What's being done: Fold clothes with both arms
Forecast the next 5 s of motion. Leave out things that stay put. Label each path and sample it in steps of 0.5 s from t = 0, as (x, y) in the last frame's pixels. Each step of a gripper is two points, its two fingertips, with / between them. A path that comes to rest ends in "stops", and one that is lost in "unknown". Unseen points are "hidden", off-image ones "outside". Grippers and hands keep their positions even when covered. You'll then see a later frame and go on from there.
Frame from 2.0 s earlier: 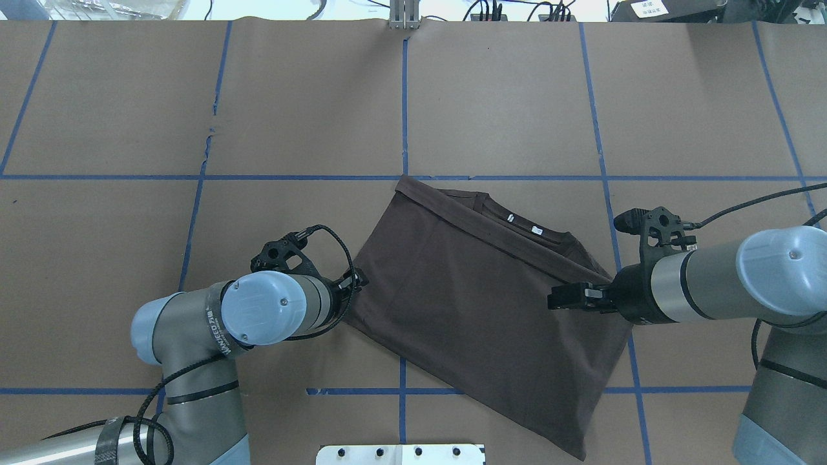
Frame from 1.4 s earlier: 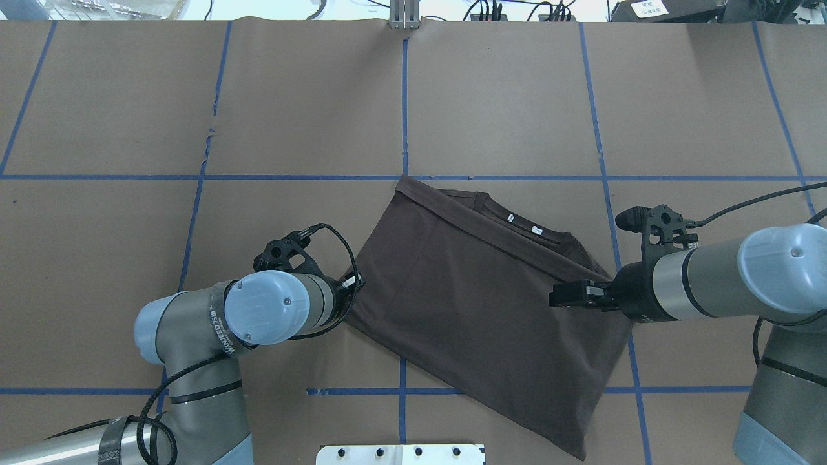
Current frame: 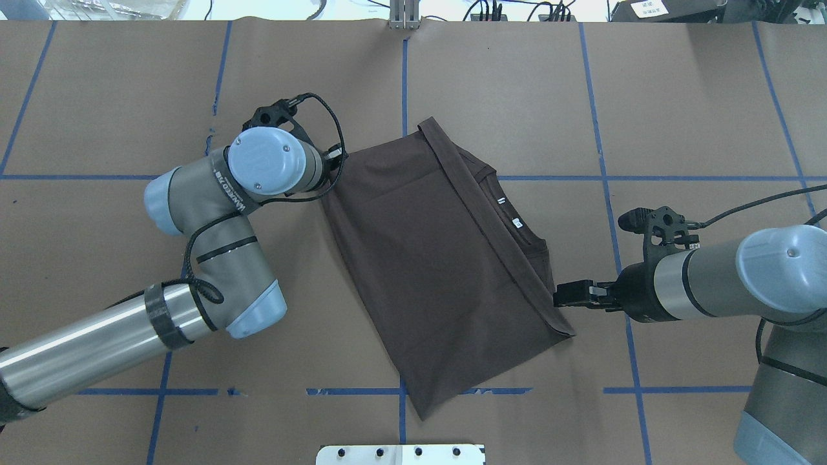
dark brown T-shirt: (441, 264) (431, 237) stops
robot's left gripper: (326, 173)/(326, 173) (348, 124)/(348, 124) (358, 111)/(363, 108) (340, 117)/(374, 105) (283, 143)/(330, 132) (277, 153)/(325, 142) (278, 154)/(326, 143) (280, 154)/(327, 142) (281, 153)/(328, 141) (284, 153)/(331, 140) (289, 155)/(335, 140)
robot's right gripper: (556, 300)/(604, 304) (555, 299)/(603, 304) (555, 298)/(602, 303) (545, 292)/(594, 297) (490, 287)/(541, 290) (478, 320)/(529, 319) (489, 323)/(540, 320) (497, 326)/(548, 323) (502, 329)/(552, 325) (509, 324)/(560, 320) (523, 317)/(574, 313)

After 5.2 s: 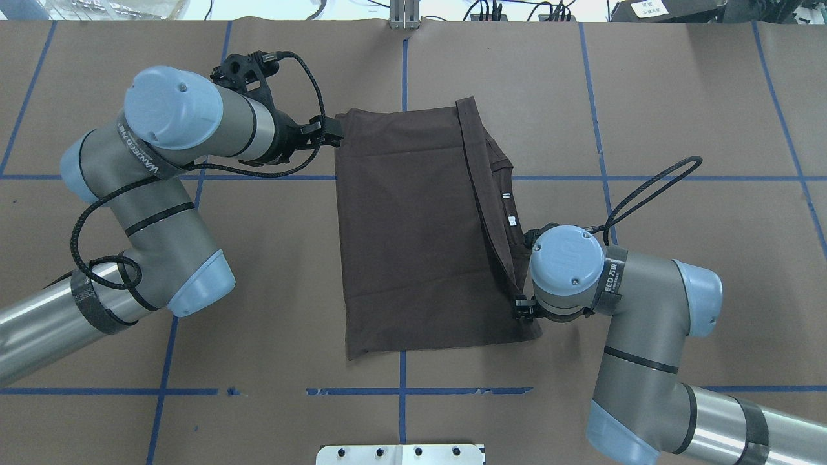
robot's left gripper: (290, 155)/(337, 141) (292, 155)/(338, 140) (291, 156)/(337, 141) (289, 157)/(335, 142) (289, 157)/(335, 142) (290, 156)/(336, 142) (293, 155)/(339, 141) (298, 164)/(344, 150) (326, 215)/(371, 196) (353, 302)/(396, 275) (341, 348)/(383, 317)
robot's right gripper: (532, 316)/(583, 312) (546, 301)/(598, 297) (496, 271)/(546, 266) (486, 286)/(535, 280) (491, 295)/(539, 289) (509, 290)/(558, 285) (544, 291)/(595, 287) (528, 263)/(580, 260) (496, 244)/(548, 243) (493, 238)/(545, 239) (488, 234)/(540, 237)

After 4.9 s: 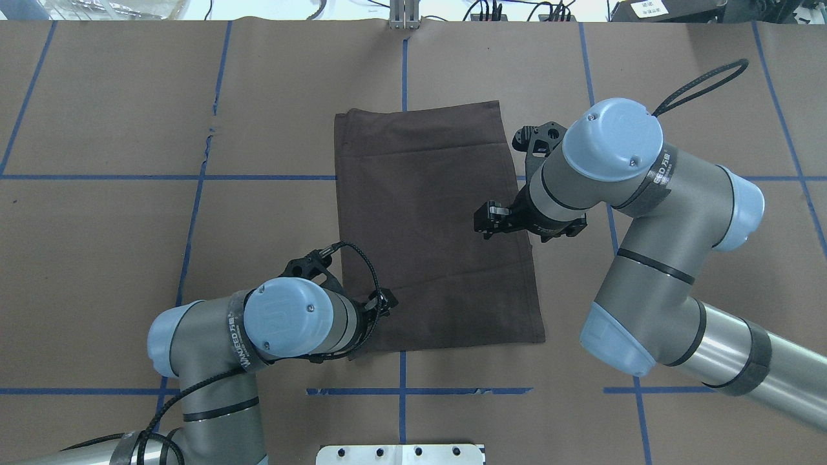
robot's left gripper: (344, 342)/(385, 311) (333, 360)/(373, 329) (335, 362)/(374, 333) (349, 360)/(368, 346) (361, 353)/(363, 352) (357, 337)/(359, 336) stops
robot's right gripper: (488, 235)/(540, 237) (488, 232)/(540, 235) (488, 232)/(540, 235) (491, 232)/(543, 235) (492, 233)/(545, 236) (486, 241)/(538, 254) (471, 285)/(519, 305) (490, 302)/(535, 324) (504, 312)/(550, 333) (505, 318)/(551, 339) (503, 319)/(543, 337)

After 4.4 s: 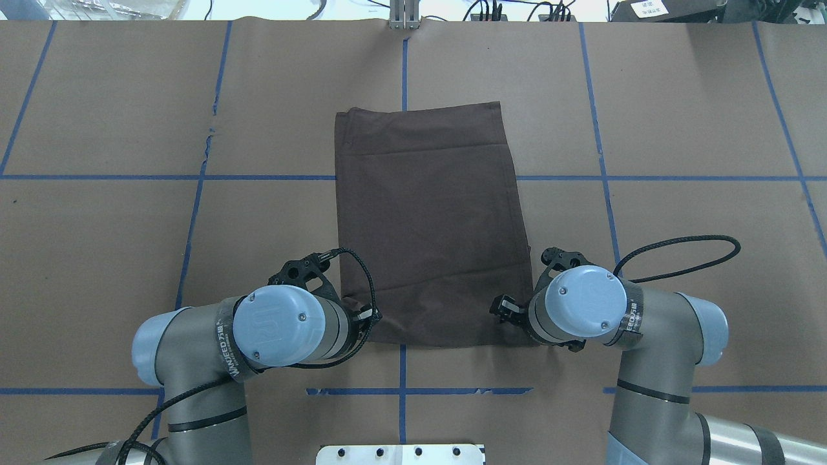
dark brown T-shirt: (433, 229) (433, 229) (433, 229) (433, 229) (432, 229) (431, 229) (426, 236) (425, 232) (423, 228) (423, 210) (425, 192)
robot's left gripper: (356, 333)/(358, 332) (356, 333)/(358, 332) (357, 333)/(359, 332) (356, 333)/(358, 332) (357, 333)/(359, 332) (357, 332)/(358, 331) (343, 343)/(345, 342) (324, 370)/(327, 369) (339, 304)/(341, 303) (339, 185)/(341, 184) (328, 128)/(336, 123)
robot's right gripper: (506, 317)/(552, 338) (503, 319)/(544, 338) (507, 322)/(536, 335) (510, 324)/(532, 334) (505, 324)/(508, 325) (498, 318)/(500, 319) (494, 338)/(496, 339) (490, 353)/(492, 354) (492, 284)/(494, 285) (491, 190)/(493, 191) (488, 141)/(496, 147)

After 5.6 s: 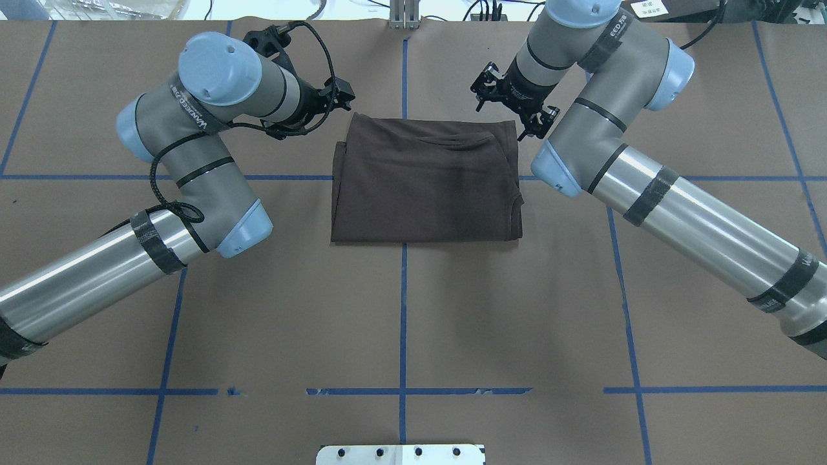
robot's left gripper: (305, 128)/(346, 106) (242, 106)/(285, 90) (40, 66)/(91, 76) outside outside outside outside stops
robot's right gripper: (482, 111)/(520, 137) (510, 96)/(551, 119) (669, 84)/(716, 94) outside outside outside outside outside stops

